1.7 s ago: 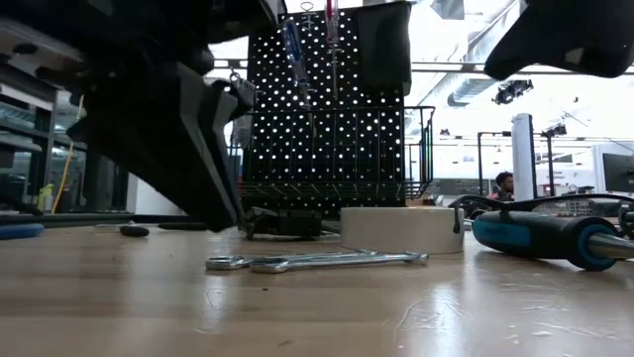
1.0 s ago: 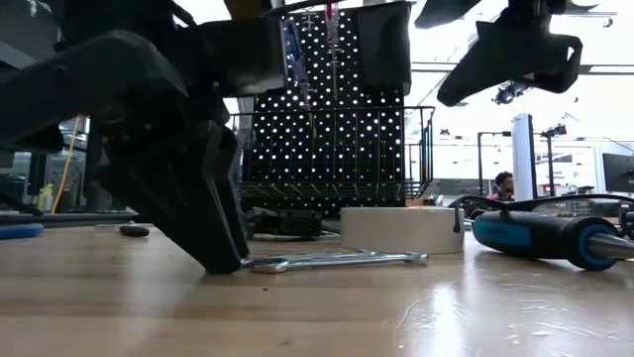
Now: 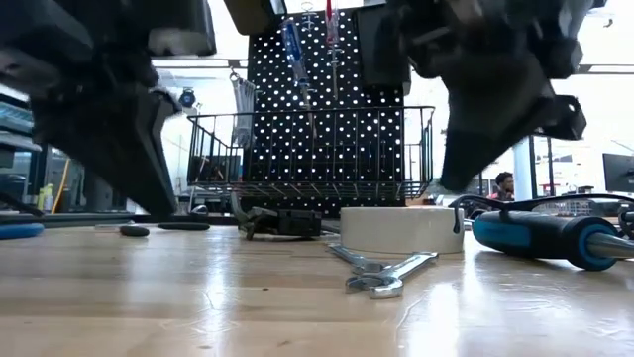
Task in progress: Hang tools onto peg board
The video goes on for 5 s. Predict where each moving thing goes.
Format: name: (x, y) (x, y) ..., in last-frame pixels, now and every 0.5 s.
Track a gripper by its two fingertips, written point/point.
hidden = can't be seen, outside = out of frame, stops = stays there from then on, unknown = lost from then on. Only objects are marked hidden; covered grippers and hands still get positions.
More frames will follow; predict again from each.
large silver wrench: (397, 275) (397, 275) (396, 275) (392, 275) (389, 275) (389, 275) (385, 276) (298, 269) (207, 263) (188, 270) (170, 275)
small silver wrench: (357, 260) (356, 260) (356, 260) (354, 259) (354, 259) (354, 259) (352, 259) (310, 257) (268, 255) stops
white tape roll: (402, 230) (402, 230) (402, 230) (402, 230) (402, 230) (402, 230) (402, 230) (386, 230) (369, 229) stops
robot's left gripper: (179, 216)/(179, 216) (201, 216)/(201, 216) (208, 203)/(208, 203) (228, 181)/(228, 181) (232, 178)/(232, 178) (239, 169)/(239, 169) (262, 140)/(262, 140) (229, 115)/(229, 115) (59, 253)/(59, 253) (68, 255)/(62, 256) (72, 255)/(49, 256)
robot's right gripper: (452, 213)/(452, 213) (423, 258)/(423, 258) (426, 261)/(426, 261) (424, 270)/(424, 270) (431, 256)/(431, 256) (434, 268)/(434, 268) (430, 303)/(430, 303) (340, 328)/(340, 329) (346, 340)/(346, 340) (344, 353)/(350, 355) (299, 326)/(349, 355)

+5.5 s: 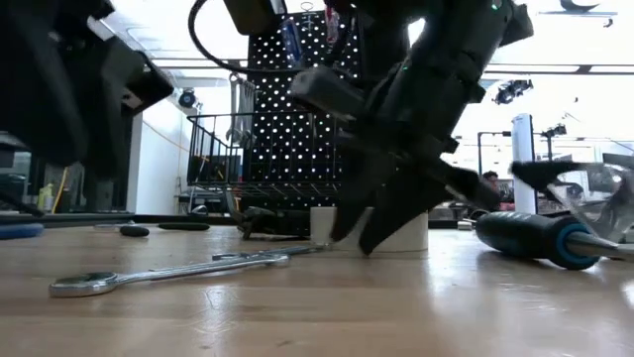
large silver wrench: (170, 275) (170, 275) (160, 273) (107, 266) (54, 259) (12, 254) (12, 254) (12, 254) (12, 254) (8, 260) (3, 269)
ratchet with black and blue handle: (557, 239) (573, 240) (586, 240) stops
black-framed safety glasses: (588, 196) (606, 208) (620, 218) stops
robot's left gripper: (122, 170)/(91, 159) (162, 237)/(140, 221) (149, 321)/(125, 345) (55, 349)/outside outside (39, 86)/(39, 86) outside outside outside outside outside
robot's right gripper: (345, 258)/(366, 266) (480, 208)/(505, 207) (492, 195)/(519, 194) (481, 180)/(511, 182) (399, 89)/(429, 104) (339, 12)/(367, 37) (346, 26)/(349, 30) (411, 92)/(411, 92) (416, 91)/(416, 91) (415, 92)/(415, 92) (419, 70)/(419, 70)

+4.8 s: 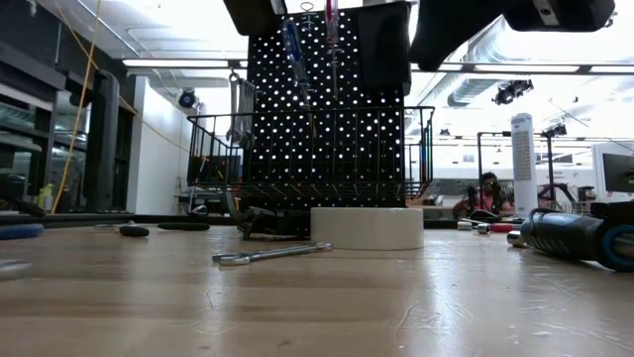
robot's right gripper: (427, 94)/(427, 94) outside outside outside outside outside outside outside outside outside outside

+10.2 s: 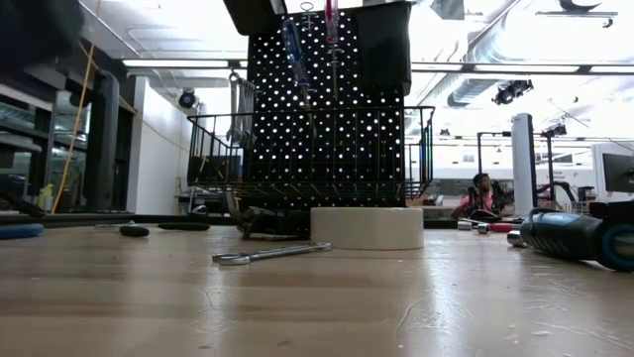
ratchet with black and blue handle: (586, 240) (586, 240) (586, 240) (585, 237) (584, 231) (585, 235) (585, 239) (585, 237) (582, 234) (577, 228) (584, 237)
black-framed safety glasses: (620, 218) (620, 218) (620, 218) (619, 215) (618, 209) (619, 213) (619, 217) (618, 216) (614, 212) (609, 206) (615, 215)
robot's right gripper: outside outside outside outside outside outside outside outside outside outside outside/(223, 36)

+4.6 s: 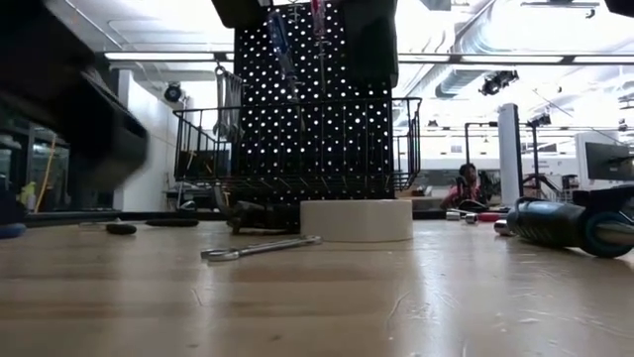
white tape roll: (357, 220) (368, 228) stops
ratchet with black and blue handle: (577, 227) (585, 239) stops
black-framed safety glasses: (608, 205) (617, 217) stops

